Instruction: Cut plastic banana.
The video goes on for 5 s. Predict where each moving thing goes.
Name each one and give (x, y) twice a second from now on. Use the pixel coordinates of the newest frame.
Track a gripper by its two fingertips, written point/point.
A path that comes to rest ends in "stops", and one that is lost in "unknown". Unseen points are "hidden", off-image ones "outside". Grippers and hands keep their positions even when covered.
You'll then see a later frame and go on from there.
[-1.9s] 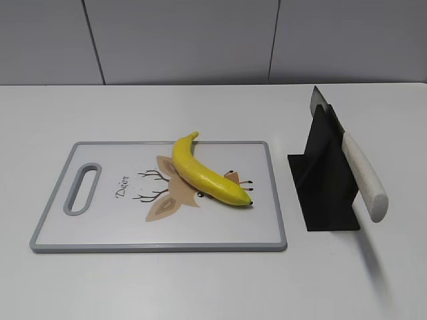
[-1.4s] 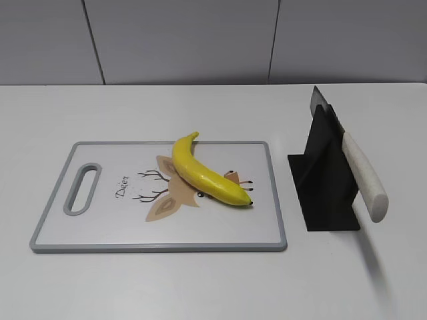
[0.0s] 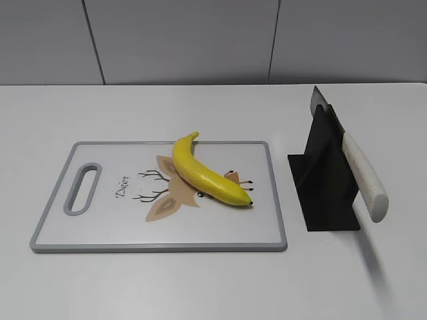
white-handled kitchen knife: (350, 151) (350, 151) (350, 151) (350, 151) (350, 151) (352, 151) (364, 133) (363, 110) (334, 59) (286, 77) (256, 89)
robot's left gripper: outside outside outside outside outside outside outside outside outside outside (59, 64)/(63, 107)
robot's right gripper: outside outside outside (359, 189)/(409, 184) (341, 204)/(379, 201) (352, 204)/(367, 204) (364, 180)/(380, 179) (380, 157)/(395, 154) (375, 107)/(386, 99) (338, 105)/(340, 95) (313, 100)/(312, 90)

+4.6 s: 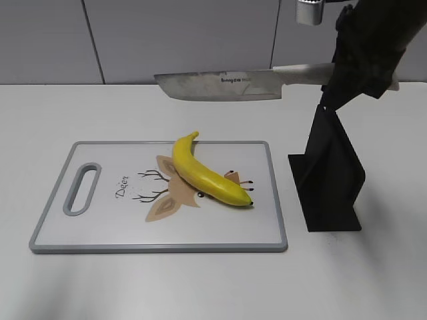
white-handled kitchen knife: (272, 83) (249, 92) (234, 96) (223, 100) (223, 122) (225, 137) (228, 147) (231, 155) stops
robot's left gripper: outside (97, 69)/(96, 108) (145, 92)/(142, 122) (148, 116)/(148, 117) (153, 128)/(153, 128) (158, 149)/(158, 149) (167, 169)/(167, 169) (169, 169)/(169, 170) (169, 169)/(169, 169) (168, 174)/(169, 174) (169, 174)/(169, 174)
robot's right gripper: (328, 104)/(329, 94) (306, 104)/(305, 94) (288, 109)/(286, 100) (275, 113)/(273, 104) (277, 137)/(276, 129) (279, 154)/(277, 146) (281, 170)/(278, 162) stops

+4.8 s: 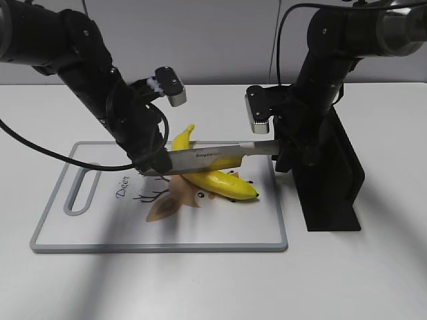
white-handled kitchen knife: (231, 155) (231, 153) (229, 126) (236, 113) (245, 96) (281, 69) (336, 67) (382, 83) (384, 107) (375, 132) (367, 143)
robot's left gripper: (169, 174)/(169, 174) (169, 170)/(169, 170) (162, 136)/(162, 136) (153, 102)/(154, 109) (142, 65)/(152, 102) (74, 7)/(103, 42) outside/(21, 46) outside outside stops
robot's right gripper: (280, 172)/(278, 164) (279, 169)/(277, 160) (284, 140)/(281, 131) (293, 117)/(290, 109) (297, 114)/(295, 105) (325, 83)/(329, 74) (382, 118)/(393, 111) (416, 143)/outside (393, 159)/(410, 159) (381, 169)/(397, 169) (371, 179)/(386, 179)

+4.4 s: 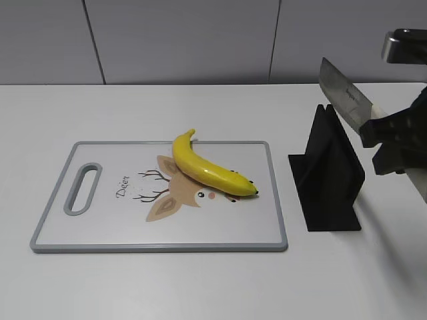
white-handled kitchen knife: (376, 129) (369, 141) (362, 152) (355, 161) stops
robot's right gripper: (383, 167)/(399, 167) (373, 177)/(388, 177) (366, 186)/(382, 186) (353, 186)/(389, 187) (351, 188)/(398, 182) outside outside outside outside stops

